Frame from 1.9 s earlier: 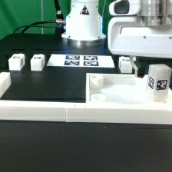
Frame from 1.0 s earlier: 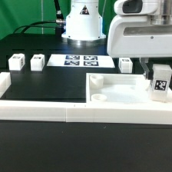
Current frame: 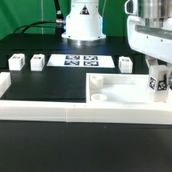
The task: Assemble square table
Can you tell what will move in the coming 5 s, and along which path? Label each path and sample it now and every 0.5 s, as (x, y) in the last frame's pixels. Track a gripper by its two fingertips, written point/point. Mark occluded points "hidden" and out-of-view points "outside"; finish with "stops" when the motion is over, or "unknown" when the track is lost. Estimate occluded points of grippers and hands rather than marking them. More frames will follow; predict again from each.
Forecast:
gripper: (157, 78)/(167, 82) (146, 79)/outside (141, 79)/outside (144, 80)/(170, 78) (149, 79)/(165, 80) (152, 78)/(162, 83) (153, 76)/(162, 86) (149, 75)/(166, 87) (149, 75)/(166, 87) (146, 77)/(170, 87) (153, 76)/outside

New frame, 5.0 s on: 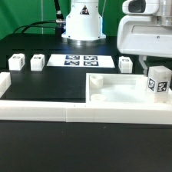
gripper: (153, 76)/outside (140, 80)/outside (141, 82)/outside (144, 82)/(170, 79) (151, 80)/(166, 80) (152, 78)/(166, 82) (153, 78)/(163, 83) (159, 78)/(161, 83) (161, 78)/(159, 82) (160, 77)/(158, 82) (158, 74)/outside

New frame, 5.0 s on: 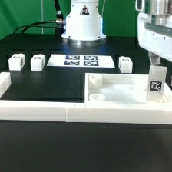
white tagged table leg: (156, 84) (156, 84) (156, 84) (153, 84) (149, 84) (146, 83) stops
white square tabletop: (123, 91) (123, 91) (123, 91) (120, 90) (118, 89) stops
gripper: (158, 74)/outside (149, 75)/outside (139, 78)/outside (146, 79)/(162, 82) (136, 77)/(150, 82) (133, 77)/(152, 82) (129, 75)/(158, 84) (128, 75)/(158, 84) (132, 55)/(165, 59) (137, 53)/(170, 56) (130, 52)/(162, 53)

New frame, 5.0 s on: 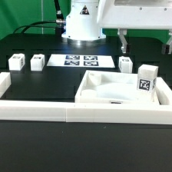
gripper: (130, 52)/(162, 53) (126, 57)/(156, 58) (126, 52)/(153, 54) (121, 53)/(147, 54) (120, 57)/(145, 59) (120, 60)/(143, 62) (116, 60)/(139, 62) (116, 62)/(138, 64) (118, 63)/(136, 65) (122, 63)/(132, 65) (121, 63)/(131, 64)

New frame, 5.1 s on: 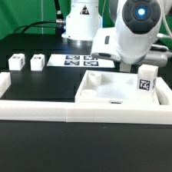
white tagged table leg: (125, 64) (115, 40) (107, 33) (105, 26) (98, 25) (93, 26) (82, 33) (77, 45) (93, 54) (109, 54) (86, 56)
gripper: (120, 60)/(130, 61) (110, 34)/(121, 35) (101, 30)/(114, 31) (100, 25)/(114, 25) (92, 24)/(108, 25) (84, 17)/(101, 18) (76, 22)/(93, 24) (72, 41)/(88, 43) (86, 46)/(102, 47) (101, 46)/(117, 47) (75, 50)/(90, 51)

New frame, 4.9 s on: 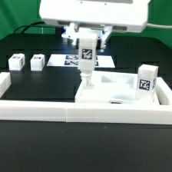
white tagged table leg: (147, 83) (147, 83) (147, 83) (147, 83) (148, 82) (149, 81) (150, 80) stops
white tagged table leg: (87, 56) (80, 58) (87, 68) (89, 73) (91, 76) (94, 78) (97, 79) (99, 78) stops
gripper: (81, 48)/(96, 49) (73, 52)/(88, 53) (80, 62)/(94, 64) (83, 63)/(98, 65) (83, 69)/(98, 71) (89, 72)/(104, 73) (84, 72)/(110, 74) (80, 71)/(113, 75) (80, 71)/(113, 75) (86, 70)/(120, 70) (82, 72)/(116, 72)

